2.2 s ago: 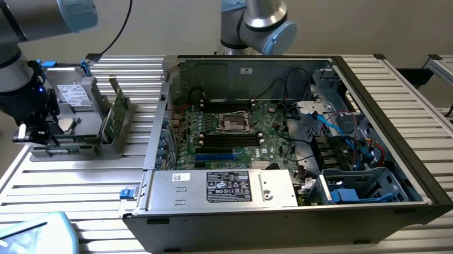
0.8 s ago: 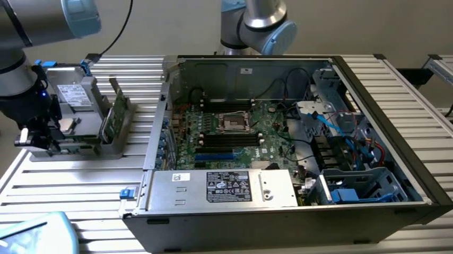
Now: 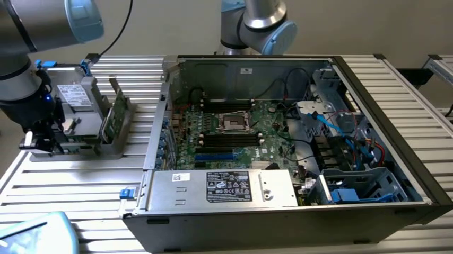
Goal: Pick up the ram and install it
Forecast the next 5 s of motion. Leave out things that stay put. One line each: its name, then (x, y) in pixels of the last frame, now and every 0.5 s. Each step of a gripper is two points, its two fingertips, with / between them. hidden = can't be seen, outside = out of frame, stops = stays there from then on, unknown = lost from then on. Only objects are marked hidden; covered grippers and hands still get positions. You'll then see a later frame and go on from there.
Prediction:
gripper: (62, 141)/(58, 152) (64, 141)/(60, 152) (67, 141)/(64, 152) stops

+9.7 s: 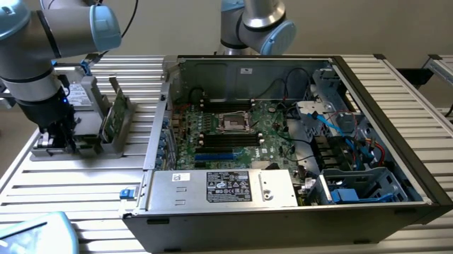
green RAM stick: (63, 150) (63, 150) (63, 150) (63, 150) (62, 148) (60, 145) (57, 141) (55, 136) (53, 130) (51, 123) (56, 117)
gripper: (70, 148)/(70, 149) (70, 148)/(70, 149) (70, 148)/(70, 149) (70, 147)/(69, 148) (68, 145)/(67, 146) (66, 143)/(66, 144) (64, 140)/(64, 141) (61, 135)/(60, 136) (56, 128)/(55, 129) (58, 121)/(58, 122) (65, 114)/(64, 115)

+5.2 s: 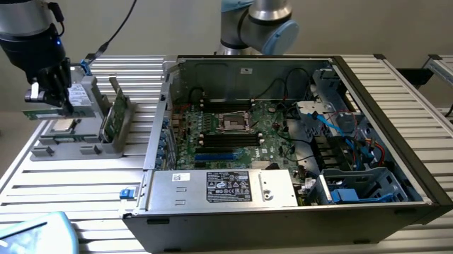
green RAM stick: (59, 114) (65, 106) (70, 99) (73, 92) (76, 87) (78, 84) (81, 84) (87, 84) (98, 85) (110, 85) (123, 86)
gripper: (67, 111)/(67, 112) (74, 104)/(73, 105) (79, 96)/(79, 97) (83, 89)/(83, 90) (87, 85)/(86, 86) (90, 82)/(90, 83) (93, 81)/(92, 83) (100, 82)/(99, 83) (110, 82)/(110, 83) (122, 82)/(121, 84) (134, 83)/(134, 84)

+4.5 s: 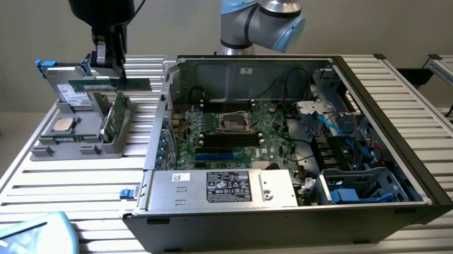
green RAM stick: (110, 85) (123, 86) (136, 86) (148, 86) (161, 87) (175, 87) (189, 87) (202, 87) (216, 87) (228, 90) (240, 92)
gripper: (122, 82)/(121, 84) (134, 83)/(134, 84) (147, 84)/(147, 85) (160, 85)/(160, 86) (173, 85)/(173, 86) (187, 86)/(187, 87) (200, 86)/(200, 87) (213, 86)/(213, 87) (226, 85)/(227, 87) (239, 87)/(239, 88) (250, 90)/(250, 92)

